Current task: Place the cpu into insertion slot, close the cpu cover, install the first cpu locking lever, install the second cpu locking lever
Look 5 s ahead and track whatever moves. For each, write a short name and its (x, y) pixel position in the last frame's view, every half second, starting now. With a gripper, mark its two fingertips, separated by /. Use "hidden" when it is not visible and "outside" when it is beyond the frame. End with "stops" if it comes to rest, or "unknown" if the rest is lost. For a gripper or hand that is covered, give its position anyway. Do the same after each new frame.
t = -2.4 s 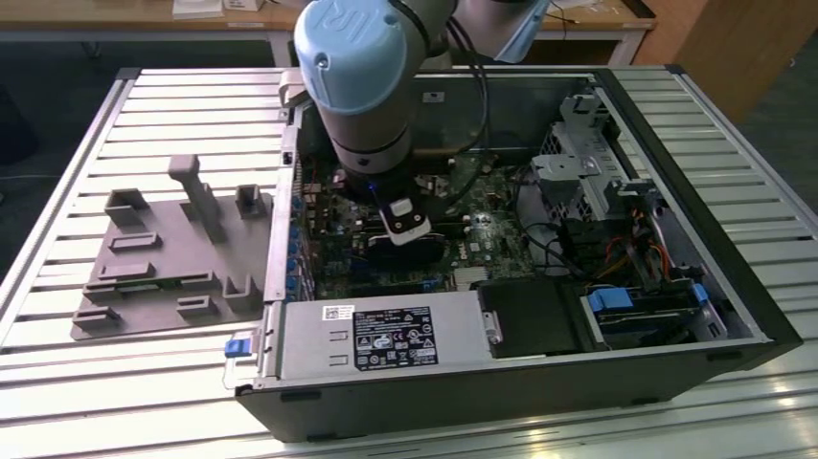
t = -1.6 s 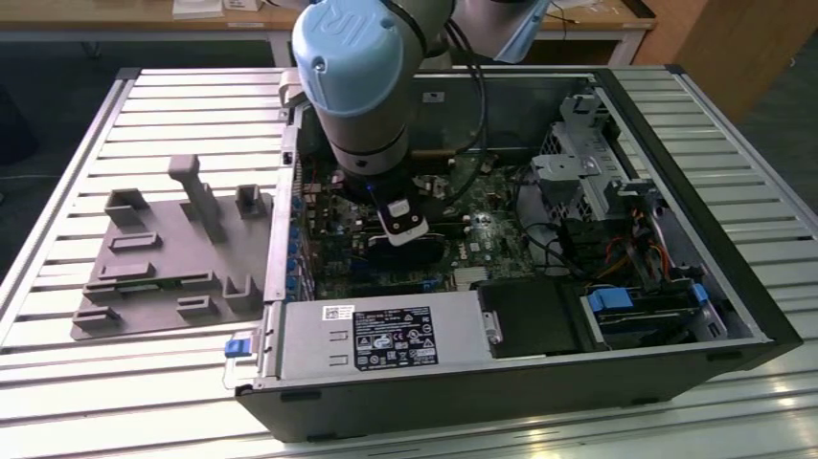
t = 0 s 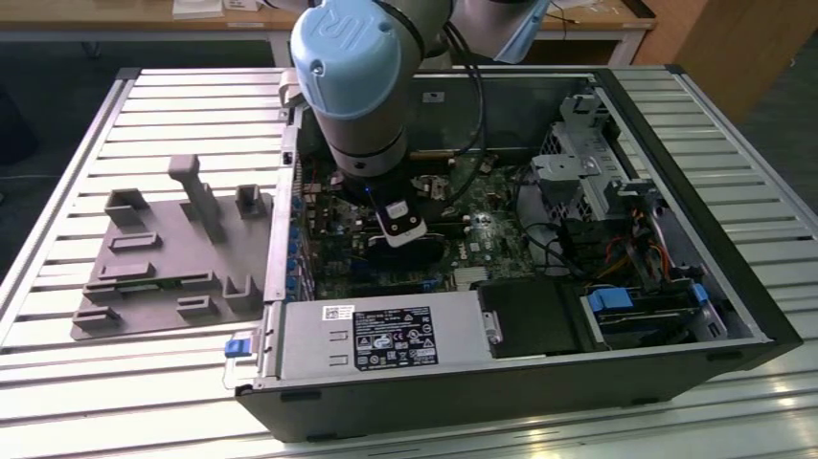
gripper: (388, 218)/(388, 218) (389, 217)/(388, 217) (389, 212)/(388, 212) (389, 209)/(389, 209) (391, 210)/(391, 210) (396, 212)/(396, 212) (401, 214)/(401, 214) (404, 213)/(404, 213) (409, 211)/(409, 211) (412, 207)/(412, 207) (416, 202)/(415, 202)

